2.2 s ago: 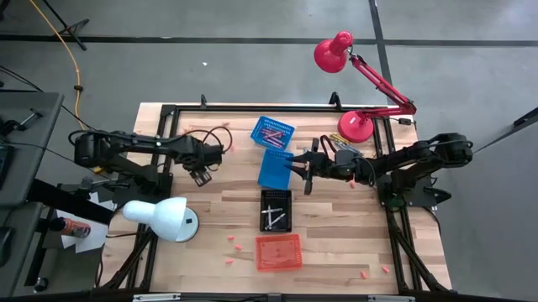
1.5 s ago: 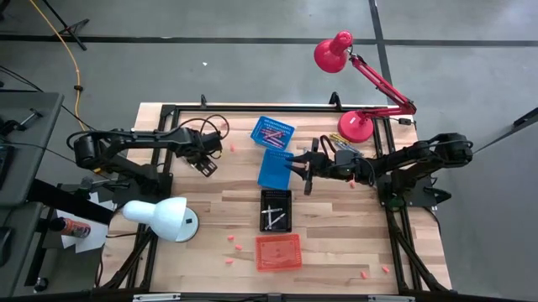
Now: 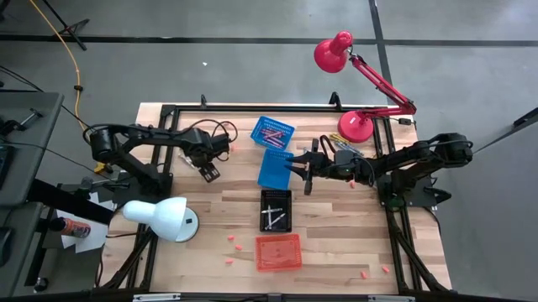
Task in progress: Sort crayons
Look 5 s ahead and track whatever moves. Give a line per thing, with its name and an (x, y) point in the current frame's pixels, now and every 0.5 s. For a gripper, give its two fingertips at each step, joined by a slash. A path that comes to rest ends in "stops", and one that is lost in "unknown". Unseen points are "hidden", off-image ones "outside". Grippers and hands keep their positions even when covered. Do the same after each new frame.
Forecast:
white crayon: (190, 163) (190, 163) (190, 163) (190, 163) (190, 163) hidden hidden hidden (254, 161) (260, 182) (270, 203)
robot's left gripper: (201, 164)/(205, 171) (201, 162)/(204, 170) (201, 162)/(202, 170) (200, 163)/(197, 171) (203, 162)/(200, 169) (201, 167)/(201, 168) (216, 161)/(216, 161) (255, 152)/(255, 152) (254, 159)/(254, 159) (264, 188)/(264, 188) (275, 202)/(275, 202)

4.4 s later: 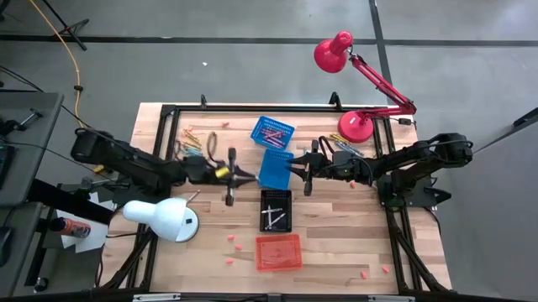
white crayon: (258, 178) (268, 199) (271, 208) (269, 211) (269, 210) (270, 207) (272, 206) (276, 205) stops
robot's left gripper: (259, 180)/(259, 180) (275, 202)/(275, 202) (275, 208)/(275, 208) (280, 202)/(280, 202) (276, 194)/(276, 194) (272, 204)/(272, 204) (270, 201)/(272, 204) (270, 196)/(272, 203) (250, 162)/(253, 170) (206, 179)/(211, 186) (194, 187)/(199, 194)

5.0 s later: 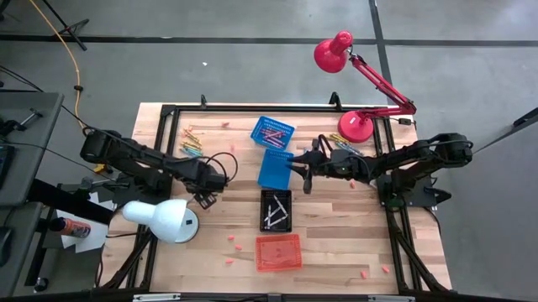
white crayon: (192, 196) hidden hidden (265, 160) (271, 176) (282, 193) (274, 192) (277, 207) (279, 213) stops
robot's left gripper: (194, 187)/(199, 194) (192, 192)/(197, 199) (207, 184)/(207, 185) (258, 159)/(258, 159) (270, 177)/(270, 177) (283, 195)/(283, 195) (275, 190)/(275, 190) (277, 200)/(277, 201) (276, 198)/(279, 203) (268, 151)/(271, 161) (266, 162)/(266, 172)

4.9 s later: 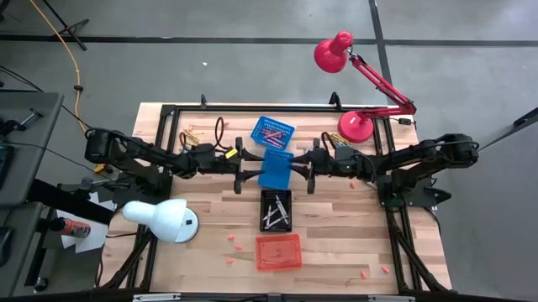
white crayon: hidden (312, 153) (312, 153) (312, 153) hidden hidden hidden (287, 172) (278, 184) (269, 196) (268, 211)
robot's right gripper: (287, 164)/(288, 159) (317, 135)/(321, 134) (315, 141)/(319, 141) (314, 146)/(319, 146) (320, 146)/(320, 146) (322, 145)/(322, 145) (303, 161)/(303, 161) (287, 169)/(287, 169) (287, 190)/(287, 190) (281, 200)/(281, 200) (269, 201)/(269, 201)

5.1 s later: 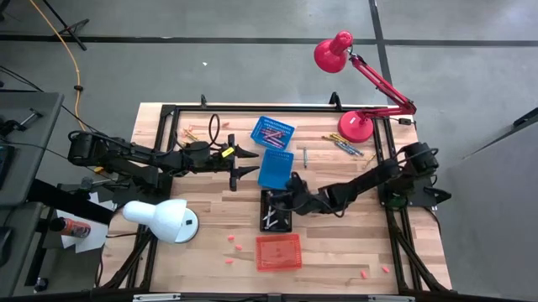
white crayon: (269, 215) (270, 215) (281, 216) stops
robot's right gripper: (273, 197)/(273, 197) (273, 207)/(275, 206) (277, 202)/(282, 195) (325, 176)/(334, 172) (346, 155)/(355, 151) (357, 154)/(357, 154) (355, 155)/(359, 153) (355, 156)/(360, 153) (354, 155)/(358, 152) (353, 156)/(357, 153) (354, 160)/(358, 156)

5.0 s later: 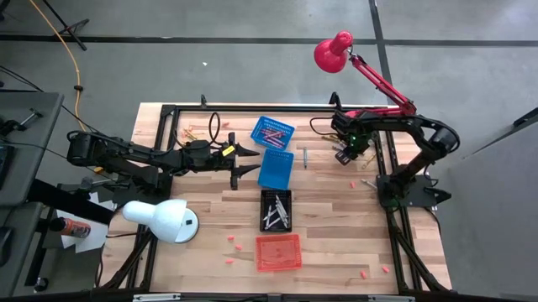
blue crayon: (346, 148) (343, 148) (341, 149) (340, 151) (339, 151) (332, 157) (328, 160) (326, 165) (323, 165) (325, 169) hidden
robot's right gripper: (354, 160)/(358, 156) (358, 159)/(358, 158) (358, 159)/(358, 159) (356, 160)/(356, 160) (355, 150)/(355, 150) (347, 159)/(348, 158) (335, 167)/(342, 161) (334, 170)/(340, 165) (339, 169)/(340, 167) (344, 164)/(344, 164) (314, 169)/(314, 169)

